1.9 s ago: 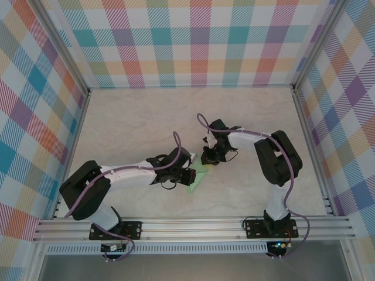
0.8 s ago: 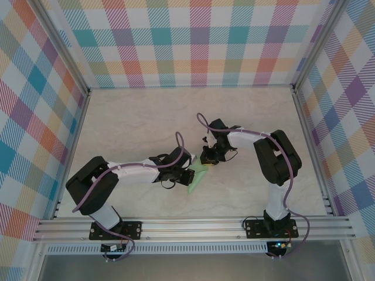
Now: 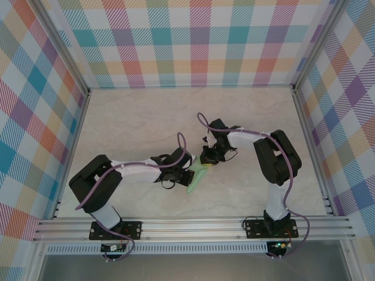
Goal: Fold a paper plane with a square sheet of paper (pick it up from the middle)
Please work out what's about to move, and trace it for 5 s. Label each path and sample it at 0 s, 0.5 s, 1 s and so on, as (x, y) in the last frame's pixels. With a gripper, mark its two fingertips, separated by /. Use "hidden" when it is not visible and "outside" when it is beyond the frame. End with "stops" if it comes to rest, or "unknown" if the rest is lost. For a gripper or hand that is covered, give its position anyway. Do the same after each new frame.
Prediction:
robot's right gripper: (202, 164)/(203, 165) (205, 161)/(208, 161) (209, 168)/(211, 168) (205, 169)/(207, 170) (199, 174)/(199, 174) (199, 175)/(200, 176) (200, 176)/(201, 176) (200, 176)/(201, 176) (198, 177)/(199, 177) (196, 180)/(197, 180) (198, 182)/(199, 182)

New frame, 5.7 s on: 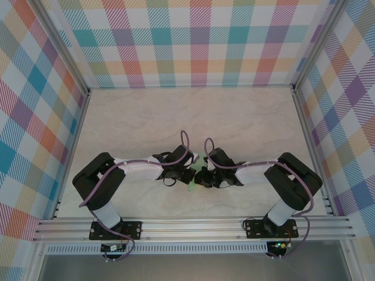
robot's right gripper: (194, 182)/(195, 183) (193, 183)/(194, 183) (191, 186)/(192, 186) (190, 185)/(191, 185) (188, 188)/(190, 189) (187, 188)/(188, 188) (186, 189)/(187, 189) (199, 174)/(200, 175) (197, 171)/(198, 171) (199, 167)/(201, 168) (201, 169)/(202, 170)

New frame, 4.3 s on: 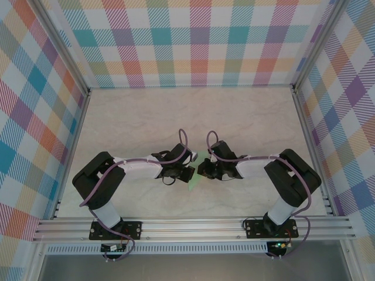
robot's left gripper: (190, 174)/(190, 174) (190, 174)/(190, 174) (190, 174)/(190, 174) (190, 174)/(190, 174) (190, 174)/(190, 174) (188, 169)/(191, 171) (192, 166)/(193, 166) (187, 172)/(187, 172) stops
robot's right gripper: (198, 172)/(199, 173) (200, 168)/(202, 169) (202, 165)/(203, 166) (203, 165)/(204, 166) (203, 162)/(204, 162) (203, 164)/(205, 165) (203, 164)/(205, 165) (204, 161)/(209, 163) (203, 162)/(209, 165) (203, 164)/(208, 168) (201, 163)/(206, 167)

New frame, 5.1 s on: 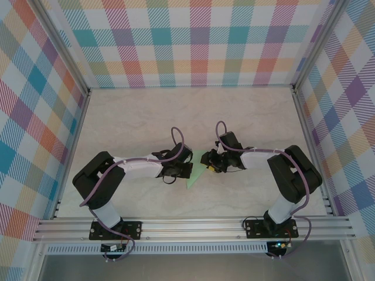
robot's left gripper: (187, 171)/(187, 171) (187, 171)/(187, 171) (186, 170)/(187, 170) (184, 170)/(192, 172) (185, 179)/(194, 182) (188, 178)/(194, 181) (188, 178)/(193, 180) (189, 178)/(191, 179) (188, 179)/(189, 180) (184, 178)/(190, 180) (183, 177)/(188, 180)
robot's right gripper: (201, 163)/(206, 166) (199, 163)/(203, 166) (199, 167)/(201, 168) (199, 165)/(200, 165) stops

